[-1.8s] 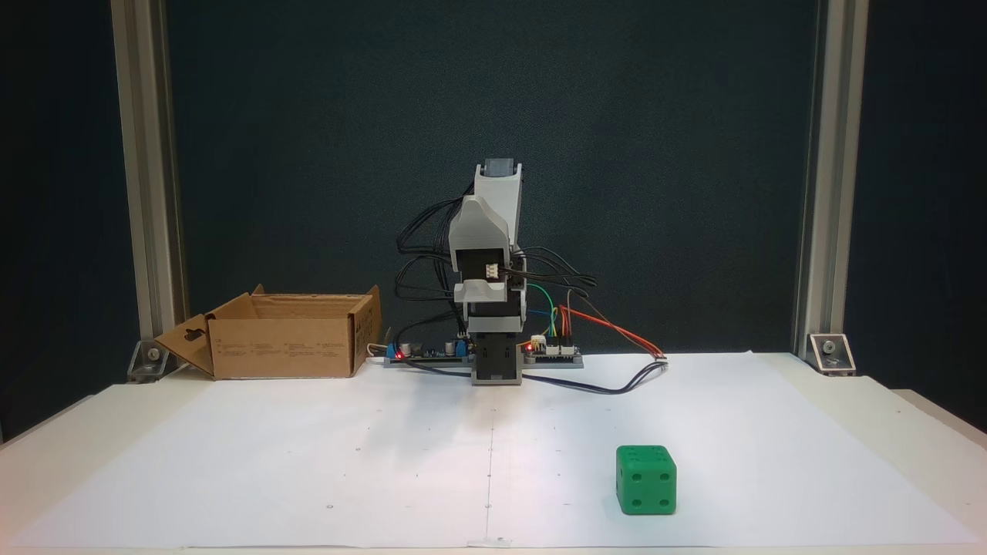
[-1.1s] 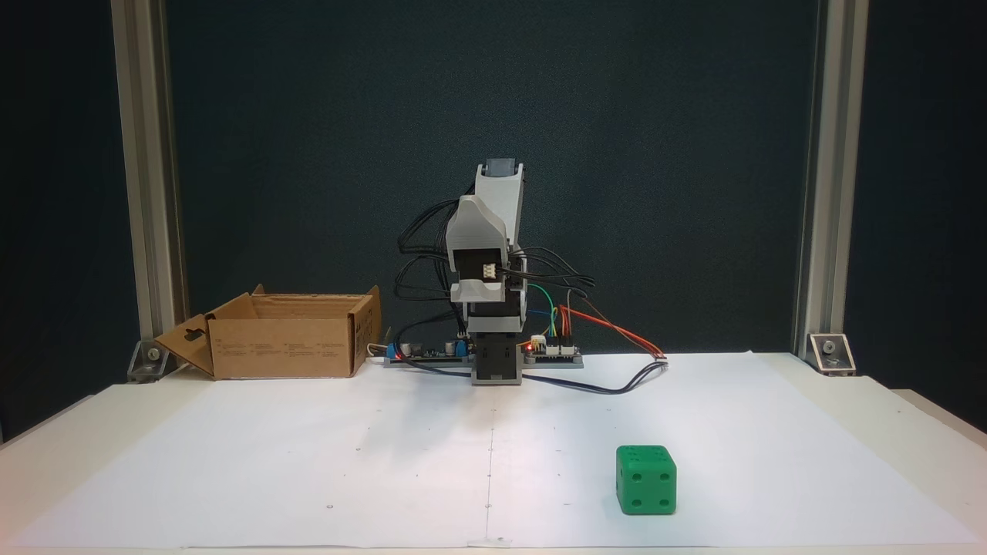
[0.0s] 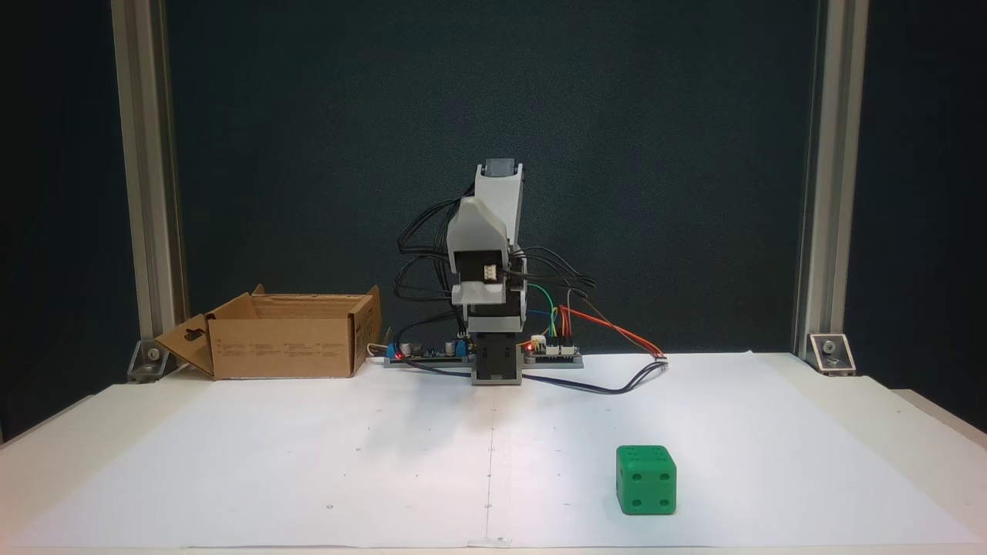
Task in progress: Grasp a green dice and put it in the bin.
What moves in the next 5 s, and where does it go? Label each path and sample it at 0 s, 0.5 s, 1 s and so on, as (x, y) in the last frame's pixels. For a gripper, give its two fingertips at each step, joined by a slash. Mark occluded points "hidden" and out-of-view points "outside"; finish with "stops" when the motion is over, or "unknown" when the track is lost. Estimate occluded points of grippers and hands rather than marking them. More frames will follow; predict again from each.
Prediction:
gripper: (483, 163)/(481, 216) (468, 194)/(469, 263) (465, 194)/(471, 256) (527, 214)/(522, 259) (632, 161)/(626, 215) (690, 232)/(676, 274) (723, 319)/(708, 345) (723, 369)/(709, 384) (719, 384)/(707, 398) (728, 411)/(715, 422) (732, 479)/(718, 477)

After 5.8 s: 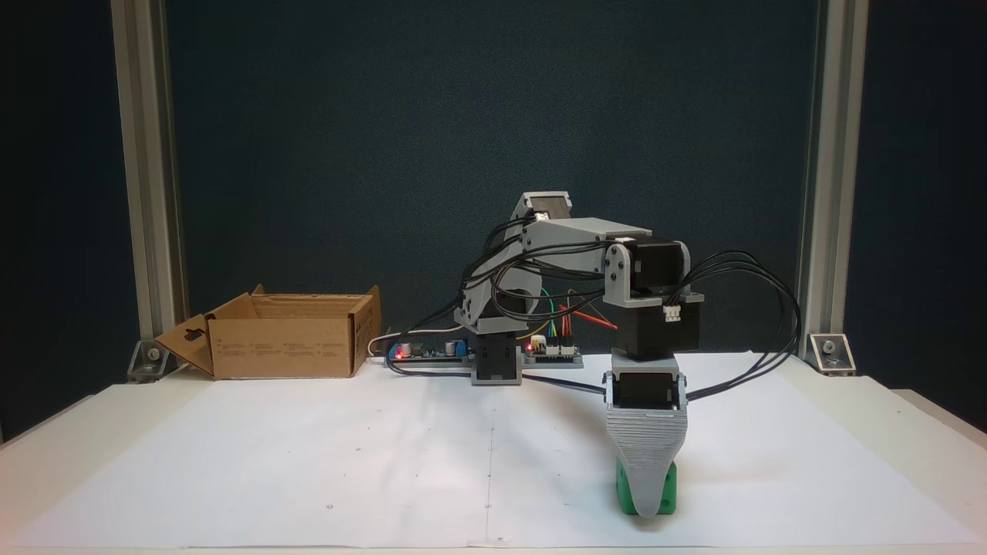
green dice: (646, 479) (646, 479) (645, 476) (621, 322) (474, 265) (325, 238) (306, 273) (291, 313) hidden hidden hidden
gripper: (723, 537)/(710, 524) (719, 539)/(708, 527) (714, 539)/(708, 532) (686, 362)/(683, 370) (459, 262)/(479, 279) (223, 199)/(248, 220) (245, 274)/(268, 283) (223, 305)/(246, 314) (213, 269)/(258, 291) (166, 137)/(212, 196) (491, 193)/(489, 256)

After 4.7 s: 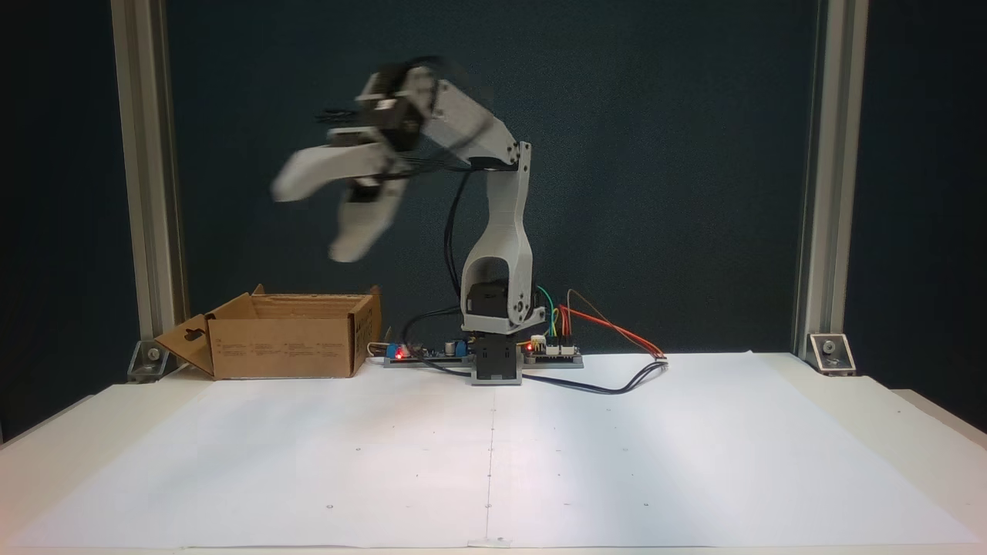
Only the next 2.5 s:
gripper: (238, 129)/(277, 199) (492, 182)/(490, 250) (465, 201)/(464, 274) (479, 200)/(475, 270) (487, 164)/(481, 220) (488, 150)/(482, 201)

